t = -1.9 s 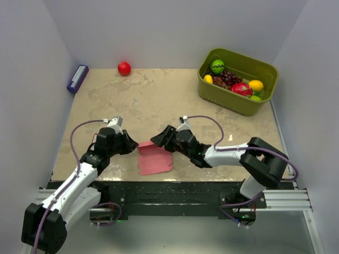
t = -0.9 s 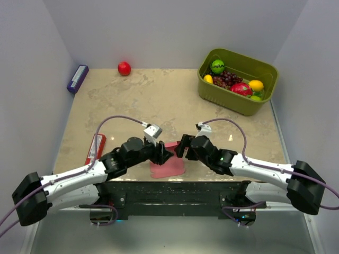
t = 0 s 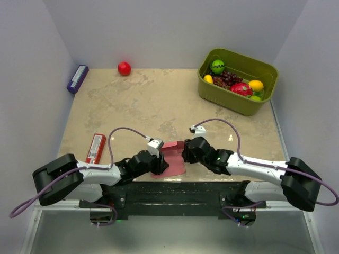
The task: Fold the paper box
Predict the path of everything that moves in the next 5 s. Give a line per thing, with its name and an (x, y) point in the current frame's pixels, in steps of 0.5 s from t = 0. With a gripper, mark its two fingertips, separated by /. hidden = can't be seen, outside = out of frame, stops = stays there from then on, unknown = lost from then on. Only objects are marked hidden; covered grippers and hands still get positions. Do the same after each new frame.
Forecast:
robot's right gripper: (182, 154)/(187, 153) (185, 151)/(187, 151) (182, 146)/(184, 146) (180, 144)/(182, 144) (174, 145)/(176, 144) (173, 142)/(179, 141) (170, 143)/(177, 142) (172, 144)/(175, 143) (168, 148)/(170, 146) (166, 149)/(176, 144) (177, 138)/(188, 134)

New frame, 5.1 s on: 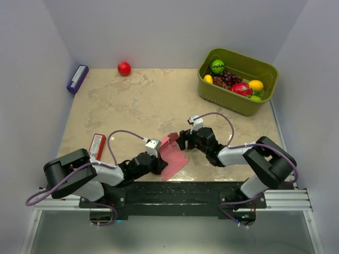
pink paper box: (171, 155) (171, 155) (171, 155) (171, 155) (169, 156) (166, 157) (162, 158) (159, 158) (157, 159) (158, 160) (159, 162)
robot's left gripper: (167, 163)/(167, 163) (167, 164)/(167, 164) (167, 163)/(167, 163) (169, 162)/(169, 162) (170, 162)/(170, 162) (164, 161)/(170, 164) (163, 146)/(173, 154) (152, 138)/(160, 149) (155, 136)/(161, 148) (159, 139)/(161, 145) (158, 144)/(160, 147)
robot's right gripper: (176, 140)/(188, 135) (171, 139)/(179, 133) (172, 139)/(173, 138) (172, 143)/(172, 143) (173, 145)/(174, 145) (177, 148)/(177, 148) (176, 149)/(176, 149) (175, 150)/(175, 150) stops

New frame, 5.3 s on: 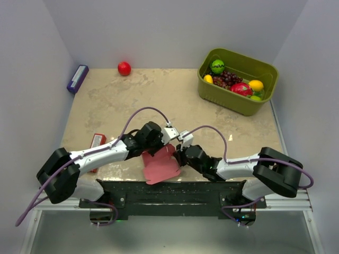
pink paper box: (160, 163) (161, 165) (162, 168) (162, 169) stops
robot's left gripper: (159, 145)/(160, 148) (159, 146)/(160, 148) (159, 149)/(160, 151) (160, 151)/(160, 152) (162, 150)/(162, 152) (164, 150)/(164, 152) stops
robot's right gripper: (173, 153)/(173, 153) (171, 155)/(175, 153) (186, 146)/(198, 144) (180, 154)/(188, 151) (175, 156)/(180, 153) (174, 161)/(179, 157) (176, 160)/(181, 157) (174, 158)/(179, 154) (173, 158)/(177, 154) stops

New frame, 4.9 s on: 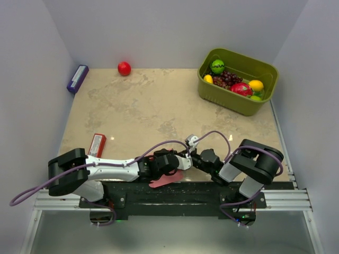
pink paper box: (165, 169) (165, 169) (165, 168) (165, 168) (166, 168) (166, 167) (162, 162) (162, 161) (165, 163) (167, 162) (169, 161)
robot's left gripper: (165, 151)/(165, 153) (165, 152)/(165, 153) (165, 152)/(165, 153) (165, 152)/(165, 153) (164, 151)/(165, 154) (163, 149)/(167, 161) (160, 143)/(167, 156) (155, 142)/(161, 152) (155, 145)/(158, 149) (158, 150)/(158, 150) (159, 149)/(159, 150)
robot's right gripper: (171, 158)/(175, 154) (169, 157)/(173, 153) (170, 156)/(172, 153) (170, 155)/(172, 153) (171, 154)/(173, 152) (171, 153)/(173, 152) (172, 151)/(173, 150) stops

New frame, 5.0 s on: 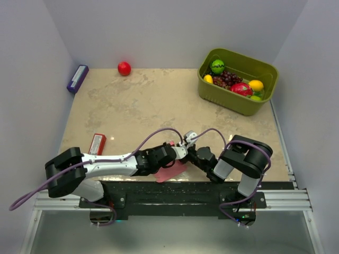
robot's left gripper: (159, 149)/(159, 150) (160, 149)/(160, 149) (161, 148)/(161, 149) (161, 147)/(162, 150) (160, 147)/(166, 162) (159, 139)/(169, 154) (164, 137)/(173, 149) (162, 140)/(171, 151) (160, 140)/(167, 147) (160, 139)/(167, 145) (160, 146)/(163, 148)

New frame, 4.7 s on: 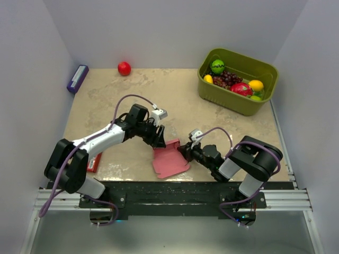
robot's right gripper: (178, 147)/(178, 146) (177, 147)/(178, 146) (175, 131)/(181, 127) (174, 142)/(181, 137) (173, 142)/(179, 138) (174, 138)/(175, 138) (180, 140)/(188, 137) (192, 139)/(199, 138) (187, 140)/(193, 139) (185, 144)/(189, 142) (183, 147)/(187, 145)

